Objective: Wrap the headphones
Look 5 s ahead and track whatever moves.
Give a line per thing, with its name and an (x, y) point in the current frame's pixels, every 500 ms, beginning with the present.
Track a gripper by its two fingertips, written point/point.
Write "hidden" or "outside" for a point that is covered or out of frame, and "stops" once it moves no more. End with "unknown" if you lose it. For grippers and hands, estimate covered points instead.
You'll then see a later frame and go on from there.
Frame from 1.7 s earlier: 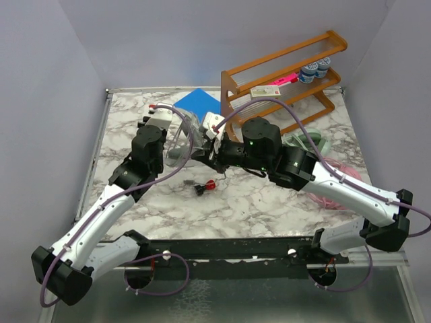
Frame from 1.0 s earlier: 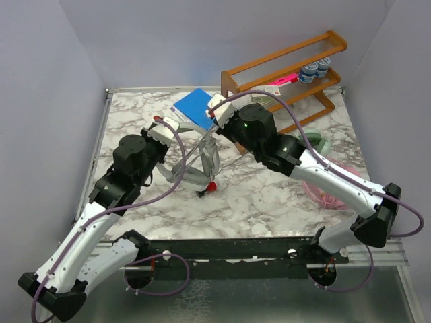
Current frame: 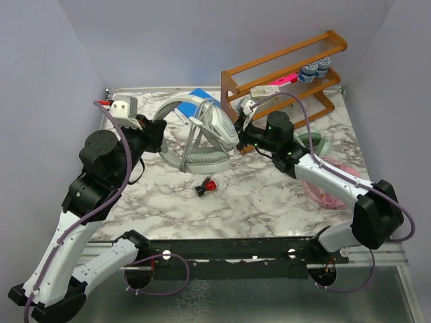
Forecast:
grey-white headphones with cable: (196, 134) (196, 116) (197, 99) (197, 89) (196, 85) (188, 100) (187, 123) (189, 137) (191, 147) (191, 155) (193, 159)
robot's left gripper: (162, 120)/(165, 121) (155, 112)/(157, 112) (164, 98)/(167, 97) (164, 91)/(167, 90) (164, 93)/(167, 92) (152, 105)/(155, 104) (147, 114)/(150, 114) (160, 122)/(163, 123) (163, 126)/(165, 128) (169, 131)/(171, 133) (174, 134)/(177, 135)
robot's right gripper: (217, 134)/(218, 132) (203, 149)/(203, 148) (196, 156)/(196, 153) (193, 154)/(193, 153) (184, 178)/(184, 178) (186, 179)/(186, 178) (191, 169)/(192, 168) (212, 155)/(213, 155) (223, 149)/(224, 147) (225, 141)/(225, 141) (223, 134)/(223, 134)

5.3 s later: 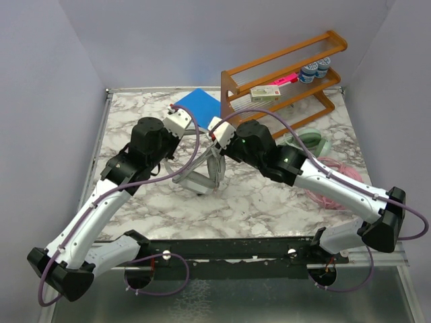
grey-white headphones with cable: (195, 161) (201, 162) (208, 164) (219, 173) (235, 179) (238, 176) (241, 172) stops
robot's left gripper: (175, 136)/(177, 137) (179, 138)/(182, 139) (187, 144)/(190, 145) (200, 157)/(202, 159) (216, 166)/(218, 166) (223, 163)/(226, 164) (217, 155)/(229, 158) (207, 142)/(225, 145) (193, 143)/(213, 145) (160, 142)/(185, 137) (133, 147)/(156, 141)
robot's right gripper: (225, 142)/(227, 139) (234, 140)/(239, 134) (250, 143)/(259, 136) (264, 142)/(281, 136) (270, 140)/(298, 134) (272, 143)/(299, 141) (288, 144)/(312, 150) (297, 154)/(318, 166) (304, 151)/(325, 163) (301, 135)/(325, 140) (293, 145)/(316, 146)

